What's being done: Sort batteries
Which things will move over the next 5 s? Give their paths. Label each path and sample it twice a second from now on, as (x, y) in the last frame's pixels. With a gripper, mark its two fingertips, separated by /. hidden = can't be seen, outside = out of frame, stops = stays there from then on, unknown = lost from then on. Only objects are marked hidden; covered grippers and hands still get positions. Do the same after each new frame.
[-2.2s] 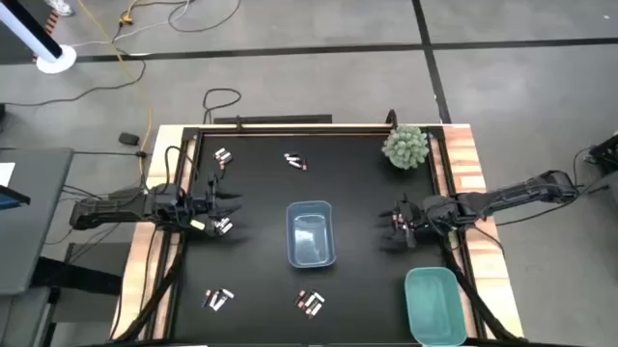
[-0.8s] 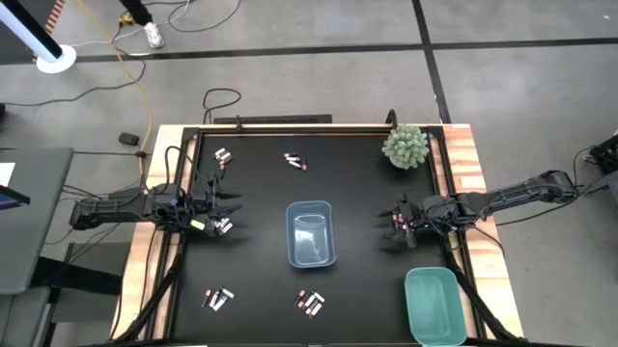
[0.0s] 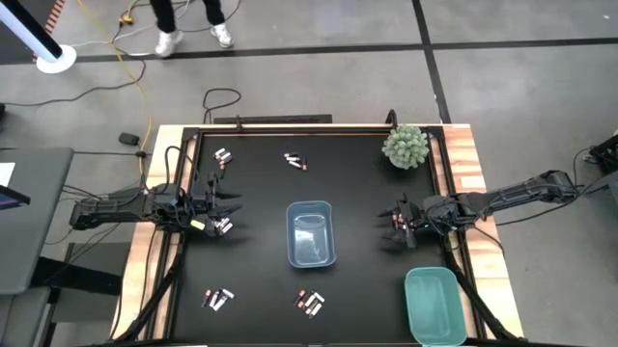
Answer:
left gripper: (242, 206)/(242, 196) (242, 205)/(242, 195) (241, 193)/(239, 185) (250, 176)/(249, 169) (277, 168)/(279, 163) (287, 167)/(291, 162) (286, 170)/(291, 166) (274, 187)/(280, 183) (272, 207)/(278, 202) (270, 226)/(276, 222) (278, 225)/(284, 221)

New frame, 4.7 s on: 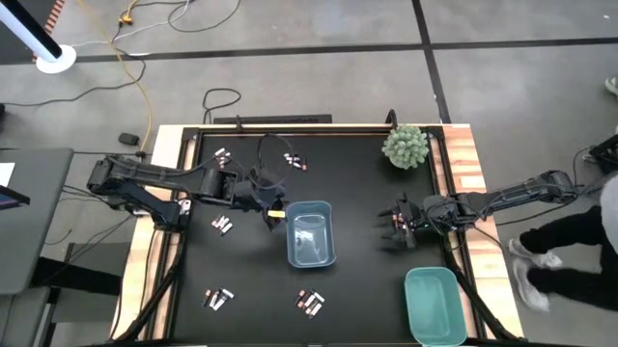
blue plastic container: (311, 234) (311, 234) (311, 234) (311, 234) (311, 234) (310, 233) (304, 226) (296, 218) stops
left gripper: (269, 230)/(275, 226) (284, 222)/(290, 218) (294, 214)/(301, 211) (292, 215)/(297, 209) (288, 223)/(291, 212) (287, 222)/(289, 214) (283, 214)/(285, 208) (279, 205)/(281, 201) (279, 204)/(281, 200) (279, 202)/(280, 199) (280, 200)/(282, 192)

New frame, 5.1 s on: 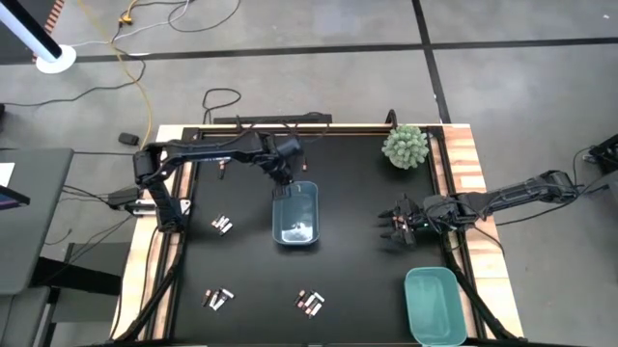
left gripper: (280, 200)/(283, 191) (277, 211)/(281, 204) (258, 224)/(262, 217) (239, 237)/(242, 231) (228, 239)/(232, 233) (231, 237)/(234, 231) (236, 235)/(240, 229) (240, 233)/(244, 227) (243, 232)/(247, 226) stops
right gripper: (378, 216)/(380, 235) (374, 206)/(376, 227) (357, 209)/(372, 228) (341, 212)/(369, 229) (324, 218)/(343, 230) (351, 235)/(366, 247) (388, 254)/(401, 267) (404, 255)/(416, 271) (414, 250)/(425, 272) (415, 260)/(427, 274) (419, 264)/(425, 271)

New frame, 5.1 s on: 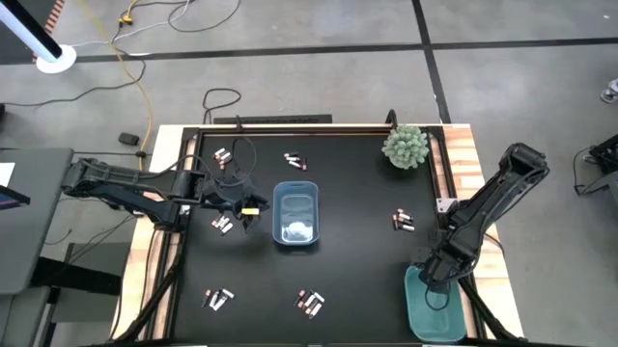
teal plastic container: (435, 303) (403, 271) (371, 238) (356, 222) (352, 217) (347, 212) (345, 209) (345, 208) (345, 210) stops
left gripper: (245, 230)/(249, 225) (240, 217)/(244, 212) (234, 204)/(239, 199) (230, 198)/(235, 193) (228, 196)/(233, 192) stops
right gripper: (420, 264)/(425, 270) (398, 240)/(401, 246) (376, 216)/(377, 222) (364, 203)/(365, 209) (359, 199)/(359, 204) (354, 194)/(354, 200) (351, 191)/(351, 197) (351, 191)/(351, 197) (351, 193)/(351, 199) stops

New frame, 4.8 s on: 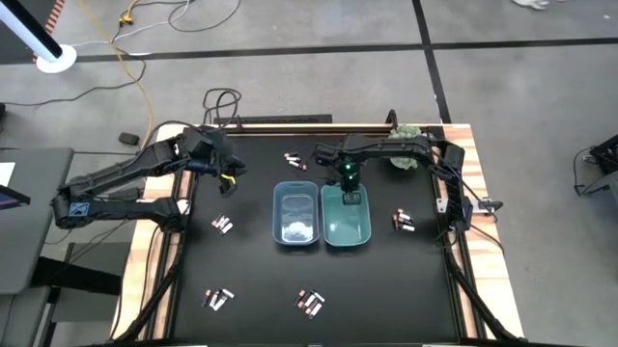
left gripper: (224, 198)/(229, 193) (224, 199)/(229, 194) (224, 199)/(229, 194) (224, 199)/(229, 194) (226, 195)/(231, 191) (230, 191)/(235, 186) (242, 182)/(246, 177) (255, 172)/(259, 166) (270, 160)/(274, 154) (282, 150)/(286, 144) (285, 154)/(288, 147)
right gripper: (351, 197)/(351, 202) (351, 197)/(351, 202) (349, 189)/(349, 198) (350, 186)/(350, 195) (369, 187)/(374, 196) (386, 188)/(394, 198) (387, 192)/(399, 206) (389, 191)/(402, 207) (391, 182)/(400, 195) (392, 174)/(397, 186) (387, 173)/(391, 185)

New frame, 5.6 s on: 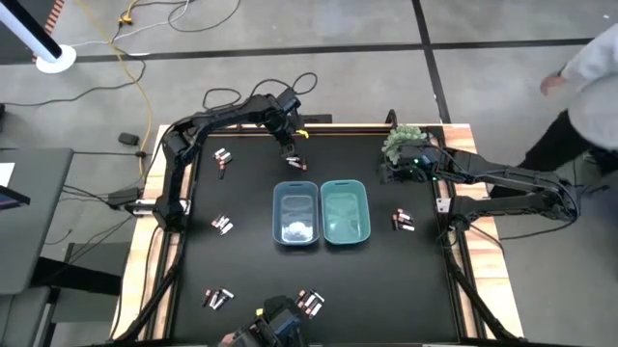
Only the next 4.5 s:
white and black battery: (295, 165) (295, 165) (295, 165) (295, 165) (293, 165) (291, 165) (290, 163) (292, 161) (297, 181) (302, 215)
left gripper: (288, 158)/(290, 151) (288, 161)/(290, 153) (288, 159)/(290, 151) (288, 164)/(291, 157) (287, 166)/(290, 159) (287, 167)/(289, 162) (285, 164)/(288, 159) (288, 163)/(291, 158) (295, 184)/(297, 178) (301, 219)/(302, 213)
right gripper: (380, 171)/(384, 183) (379, 169)/(382, 181) (378, 169)/(381, 181) (377, 168)/(381, 180) (377, 167)/(381, 179) (377, 167)/(381, 178) (377, 167)/(382, 180) (380, 174)/(386, 186) (384, 182)/(390, 193) (386, 187)/(394, 199)

